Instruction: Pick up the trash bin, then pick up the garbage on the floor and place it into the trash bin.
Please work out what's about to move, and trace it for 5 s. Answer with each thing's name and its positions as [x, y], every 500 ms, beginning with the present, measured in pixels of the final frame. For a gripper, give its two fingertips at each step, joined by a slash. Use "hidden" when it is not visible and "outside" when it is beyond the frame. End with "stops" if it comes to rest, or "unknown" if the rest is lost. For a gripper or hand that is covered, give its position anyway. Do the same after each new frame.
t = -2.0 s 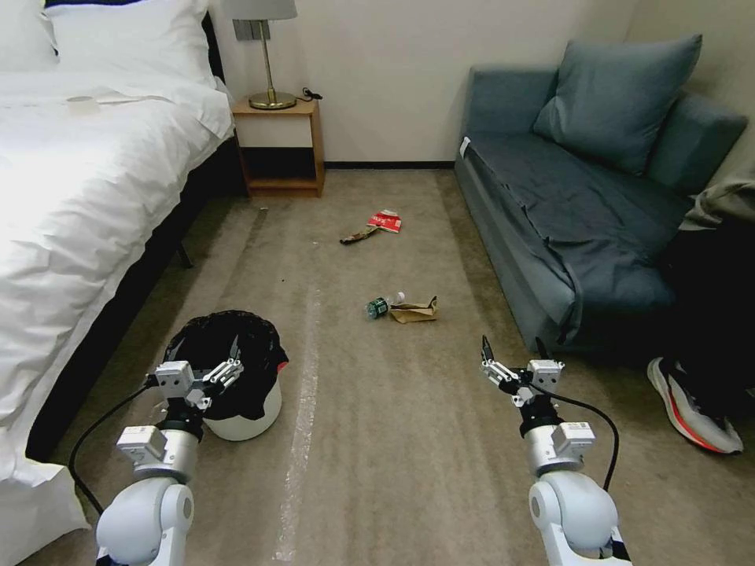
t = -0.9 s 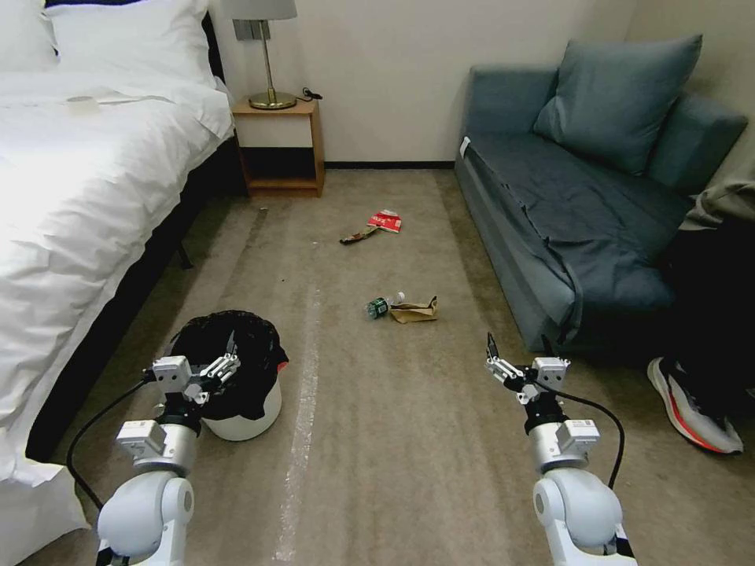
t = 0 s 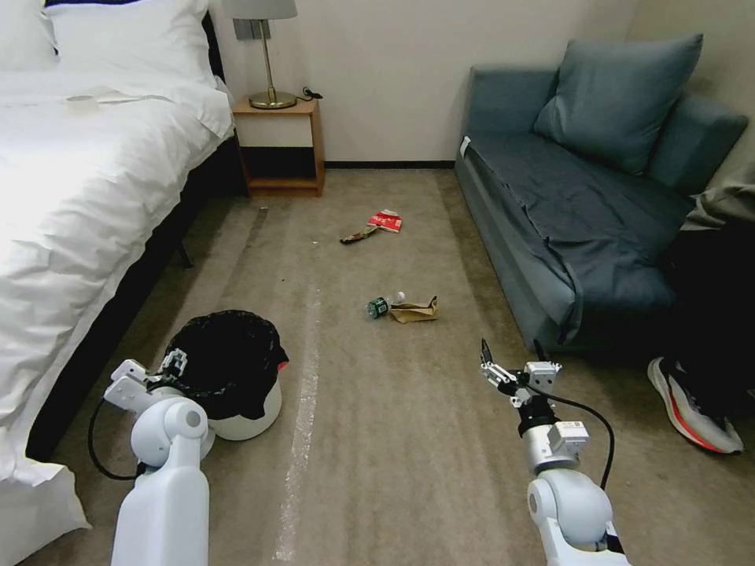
white trash bin with black liner: [225, 374] [227, 375] [228, 375] [227, 372] [225, 365] [223, 357] [220, 351] [218, 350] stops
crumpled brown paper bag: [414, 311] [416, 312] [416, 312] [416, 312] [416, 312] [415, 312] [415, 311] [415, 311] [416, 315] [417, 325] [417, 339]
plastic bottle with green label: [385, 305] [386, 306] [387, 307] [387, 306] [386, 306] [386, 306] [386, 305] [386, 305] [386, 308] [385, 318] [385, 332]
red and white wrapper: [385, 221] [387, 221] [388, 222] [388, 222] [387, 221] [386, 221] [386, 221] [386, 221] [386, 222] [387, 228] [386, 236]
robot's left gripper: [137, 391]/[173, 352] [166, 393]/[194, 359] [176, 389]/[188, 374] [180, 386]/[181, 384] [172, 368]/[174, 366] [147, 357]/[150, 355] [158, 356]/[161, 355] [150, 358]/[153, 356] stops
robot's right gripper: [534, 342]/[483, 342] [535, 347]/[484, 348] [532, 349]/[481, 350] [531, 348]/[480, 349] [534, 345]/[483, 344] [549, 336]/[494, 336] [541, 336]/[487, 339] [539, 340]/[486, 343] stops

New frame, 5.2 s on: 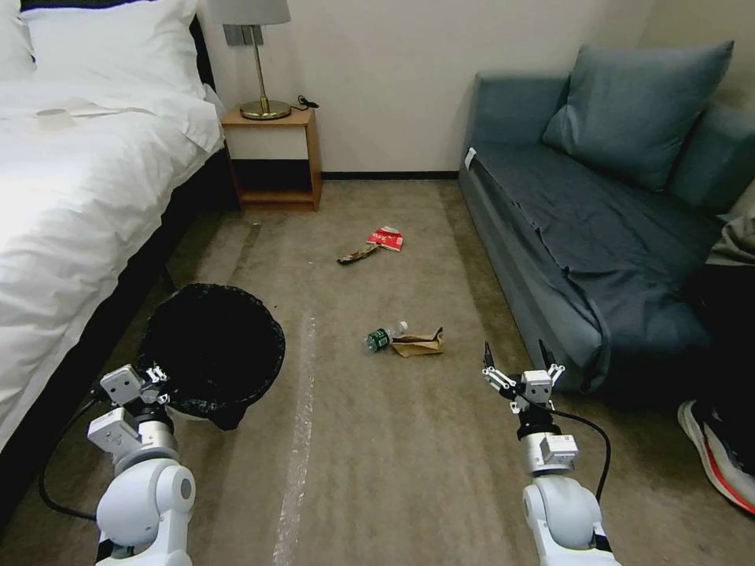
white trash bin with black liner: [212, 353] [211, 352] [210, 349] [213, 344] [214, 343] [214, 346] [214, 350] [224, 349] [247, 344] [249, 351] [241, 352]
crumpled brown paper bag: [418, 344] [419, 358] [421, 373] [424, 391] [426, 409] [429, 430] [432, 453] [434, 468] stops
plastic bottle with green label: [385, 337] [385, 349] [385, 364] [386, 382] [386, 400] [387, 420] [388, 442] [389, 456] stops
red and white wrapper: [386, 239] [386, 245] [386, 254] [387, 262] [388, 270] [389, 280] [390, 291] [392, 297] stops
long dark and yellow snack wrapper: [359, 254] [357, 262] [357, 270] [358, 279] [357, 289] [357, 300] [357, 311] [357, 317] stops
robot's left gripper: [145, 359]/[148, 358] [144, 359]/[146, 357] [142, 357]/[145, 356] [146, 351]/[149, 349] [147, 352]/[149, 350] [147, 356]/[149, 354] [147, 356]/[149, 355] [156, 355]/[159, 354] [190, 343]/[192, 342] [187, 352]/[189, 351] [182, 351]/[185, 349]
robot's right gripper: [539, 342]/[486, 345] [540, 341]/[487, 345] [537, 339]/[484, 343] [531, 342]/[479, 347] [529, 343]/[478, 348] [528, 346]/[477, 351] [526, 346]/[476, 351] [504, 332]/[459, 350] [471, 368]/[449, 408] [459, 416]/[458, 463] [440, 437]/[446, 483]

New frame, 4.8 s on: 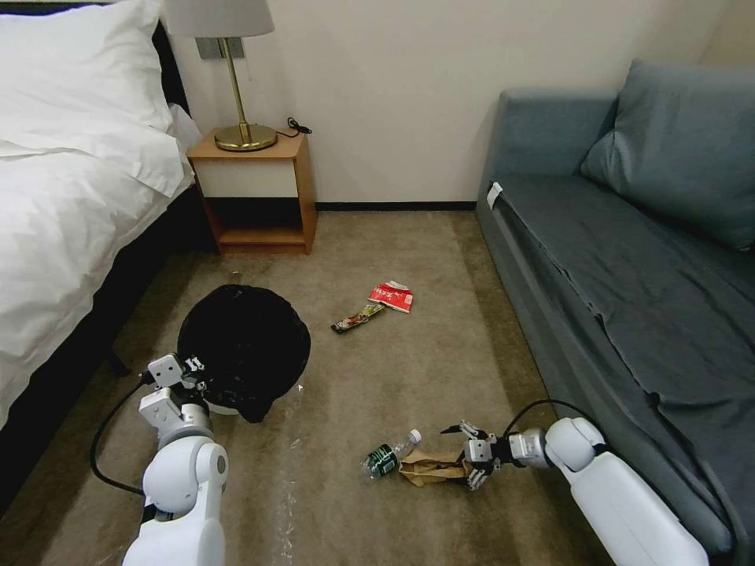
white trash bin with black liner: [244, 351] [237, 353] [237, 349] [247, 350] [256, 350] [269, 350] [272, 350] [269, 349] [264, 348] [253, 349] [254, 352]
crumpled brown paper bag: [434, 468] [434, 468] [433, 468] [435, 446] [436, 424] [342, 321] [293, 306] [273, 349] [258, 375] [249, 376] [249, 380]
robot's left gripper: [184, 353]/[187, 352] [176, 353]/[179, 352] [175, 350]/[178, 349] [187, 350]/[190, 349] [197, 349]/[200, 348] [210, 352]/[212, 351] [217, 349]/[219, 348] [217, 348]/[219, 348] [209, 348]/[211, 347] [193, 348]/[195, 347] [192, 353]/[195, 352]
robot's right gripper: [446, 430]/[451, 477] [430, 437]/[437, 482] [431, 454]/[434, 477] [439, 468]/[439, 469] [434, 432]/[434, 432] [366, 282]/[366, 283] [271, 312]/[271, 312] [273, 315]/[266, 326] [294, 279]/[269, 312] [364, 312]/[350, 353] [374, 398]/[394, 436]

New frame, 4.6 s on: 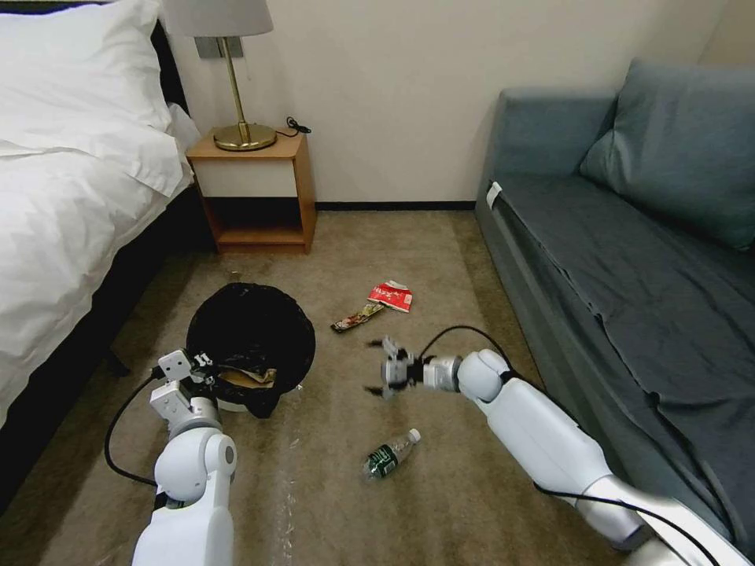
white trash bin with black liner: [251, 349] [254, 353] [258, 357] [259, 363] [257, 367] [256, 365] [255, 362] [264, 363] [268, 361] [272, 359] [273, 357]
crumpled brown paper bag: [247, 376] [249, 381] [252, 385] [253, 391] [251, 395] [250, 393] [250, 390] [258, 390] [262, 389] stops
plastic bottle with green label: [389, 456] [389, 456] [389, 456] [389, 456] [389, 459] [390, 462] [390, 461] [381, 371] [333, 341] [275, 327] [264, 335]
robot's left gripper: [193, 348]/[195, 347] [193, 354]/[195, 353] [199, 358]/[201, 357] [202, 362]/[204, 361] [199, 370]/[201, 369] [198, 367]/[200, 366] [197, 364]/[199, 363] [205, 364]/[207, 363] [216, 359]/[218, 358] stops
robot's right gripper: [367, 341]/[363, 383] [377, 405]/[398, 443] [382, 424]/[406, 459] [381, 438]/[405, 472] [381, 440]/[404, 474] [388, 449]/[402, 469] [388, 453]/[393, 462] [379, 396]/[379, 405] [358, 276]/[350, 283] [269, 308]/[260, 316] [270, 322]/[250, 343]

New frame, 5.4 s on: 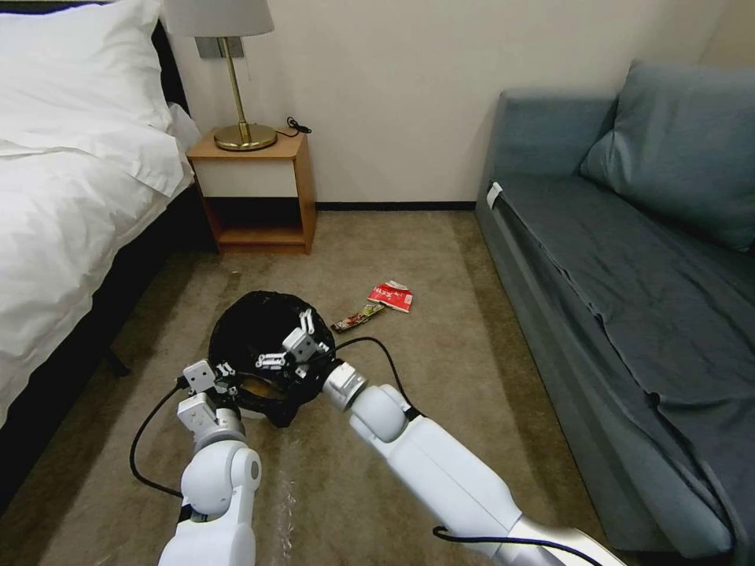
white trash bin with black liner: [271, 356] [267, 348] [271, 354] [263, 358] [261, 362] [260, 364] [257, 366] [253, 368] [251, 369] stops
crumpled brown paper bag: [262, 384] [251, 375] [251, 379] [243, 383] [242, 386] [241, 388] [238, 391] [235, 393] [232, 394] stops
plastic bottle with green label: [287, 367] [287, 369] [292, 376] [285, 380] [283, 384] [282, 385] [279, 387] [276, 389] stops
red and white wrapper: [390, 297] [390, 297] [390, 297] [390, 297] [391, 302] [392, 313] [393, 327] [392, 345] [393, 366] [394, 392] [395, 414]
long dark and yellow snack wrapper: [357, 317] [357, 317] [357, 317] [357, 317] [357, 322] [357, 336] [356, 352] [354, 373] [352, 397] [350, 427] [348, 452]
robot's left gripper: [215, 357]/[217, 356] [209, 346]/[211, 345] [218, 351]/[221, 350] [206, 354]/[209, 354] [206, 358]/[208, 357] [205, 360]/[208, 359] [198, 363]/[200, 362] [196, 365]/[198, 364] [193, 366]/[195, 365] stops
robot's right gripper: [280, 307]/[244, 342] [434, 272]/[388, 284] [502, 320]/[454, 318] [492, 326]/[445, 327] [492, 327]/[445, 328] [490, 330]/[444, 332] [487, 331]/[441, 333] [486, 331]/[441, 334] [481, 332]/[436, 335] [479, 330]/[434, 334] [475, 329]/[429, 335]

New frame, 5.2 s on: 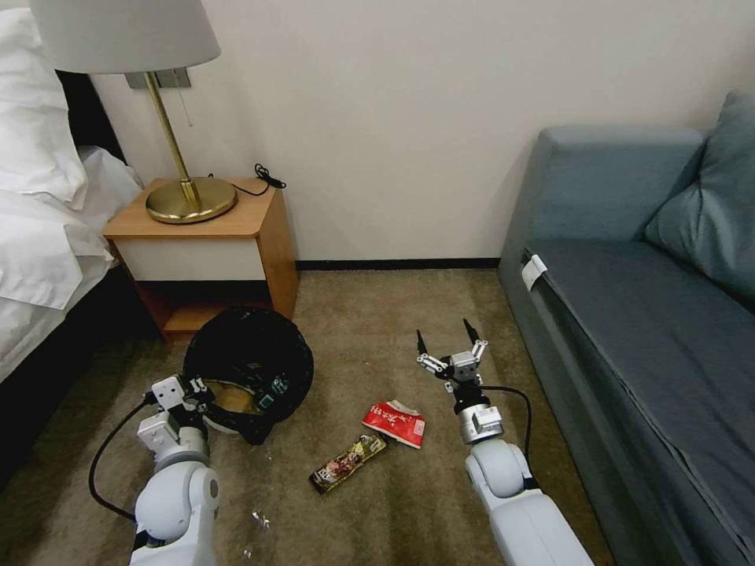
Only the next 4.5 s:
white trash bin with black liner: [248, 373] [251, 373] [252, 373] [250, 373] [248, 373] [250, 373] [255, 372] [261, 370] stops
crumpled brown paper bag: [229, 397] [233, 397] [233, 397] [231, 397] [229, 399] [231, 398] [237, 396] [243, 394] stops
red and white wrapper: [395, 422] [395, 422] [395, 422] [395, 422] [395, 421] [389, 393] [380, 347] [370, 301] [295, 303] [269, 346]
robot's left gripper: [190, 371]/[192, 370] [199, 371]/[201, 370] [196, 369]/[198, 368] [191, 369]/[194, 368] [190, 373]/[192, 372] [188, 371]/[190, 370] [190, 370]/[193, 369] [204, 366]/[206, 365] stops
robot's right gripper: [465, 322]/[419, 333] [410, 329]/[377, 358] [388, 375]/[376, 415] [403, 391]/[395, 429] [414, 403]/[407, 434] [411, 411]/[408, 422] [409, 416]/[409, 416] [390, 305]/[390, 305] [308, 300]/[308, 300] [281, 332]/[278, 336]

